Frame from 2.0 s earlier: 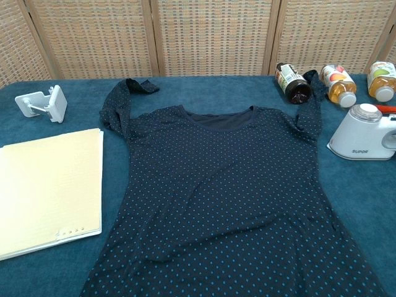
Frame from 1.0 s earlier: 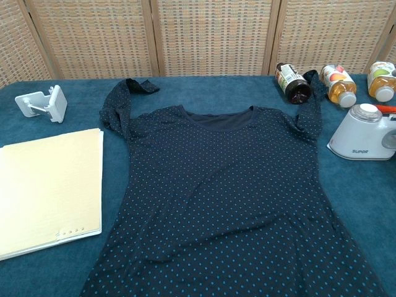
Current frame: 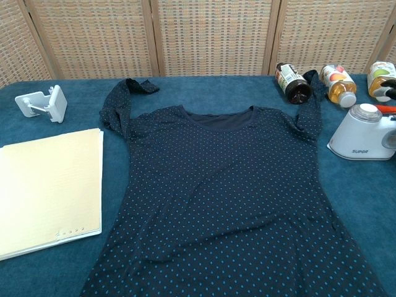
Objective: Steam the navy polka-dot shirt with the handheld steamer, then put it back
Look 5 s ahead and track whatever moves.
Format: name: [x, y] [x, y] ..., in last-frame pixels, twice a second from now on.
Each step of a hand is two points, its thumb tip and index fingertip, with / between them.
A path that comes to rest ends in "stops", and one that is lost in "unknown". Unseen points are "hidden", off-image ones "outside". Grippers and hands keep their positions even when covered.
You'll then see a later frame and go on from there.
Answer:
white handheld steamer: [373, 134] [373, 134] [369, 128] [355, 91] [290, 104] [234, 141] [243, 151] [282, 150] [284, 152] [236, 169] [213, 181]
five-fingered robot hand: [387, 93]/[374, 93] [380, 99]/[368, 99] [387, 119]/[380, 104] [384, 91]/[371, 72] [318, 101]/[301, 84] [261, 134]/[241, 119] [270, 144]/[249, 128] [309, 141]/[286, 126] [311, 143]/[288, 128] [265, 158]/[240, 143] [244, 168]/[217, 153]

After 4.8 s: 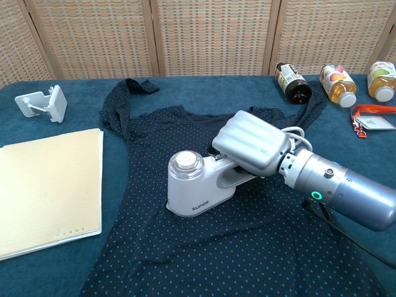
white handheld steamer: [206, 182] [224, 180] [274, 161] [268, 171] [247, 197] [265, 194] [305, 169] [308, 175] [292, 210] [284, 234] [298, 207]
five-fingered robot hand: [237, 170]/[210, 154] [255, 165]/[228, 151] [304, 149]/[277, 135] [298, 159]/[271, 144] [280, 180]/[249, 165] [297, 175]/[266, 161] [336, 155]/[307, 140] [341, 162]/[311, 147] [328, 190]/[292, 174] [323, 209]/[283, 193] [334, 187]/[298, 171]

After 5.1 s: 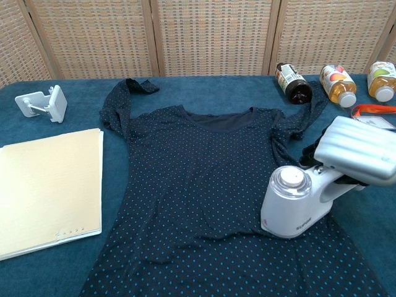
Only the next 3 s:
white handheld steamer: [302, 199] [321, 154] [353, 94] [360, 110] [368, 117] [371, 123] [372, 129]
five-fingered robot hand: [337, 181]/[302, 165] [355, 143]/[326, 126] [387, 88]/[364, 71] [391, 103]/[369, 90] [370, 79]/[359, 79] [394, 69]/[385, 56] outside

